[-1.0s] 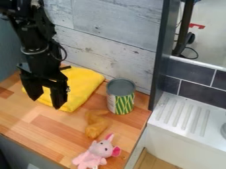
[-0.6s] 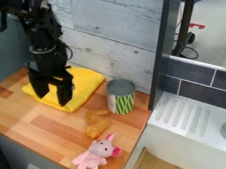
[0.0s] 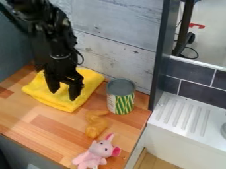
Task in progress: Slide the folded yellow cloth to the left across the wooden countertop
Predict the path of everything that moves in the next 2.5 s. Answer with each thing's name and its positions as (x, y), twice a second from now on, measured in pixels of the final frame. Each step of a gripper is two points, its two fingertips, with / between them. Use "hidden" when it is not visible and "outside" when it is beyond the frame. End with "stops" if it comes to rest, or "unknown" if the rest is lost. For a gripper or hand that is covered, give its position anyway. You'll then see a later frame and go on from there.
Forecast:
folded yellow cloth: (64, 88) (60, 88) (40, 90) (16, 93) (11, 102) (12, 109)
black robot gripper: (54, 93)/(73, 100) (54, 92)/(72, 99) (33, 96)/(52, 101) (7, 102)/(27, 106) (1, 111)/(20, 115) (0, 118)/(19, 123)

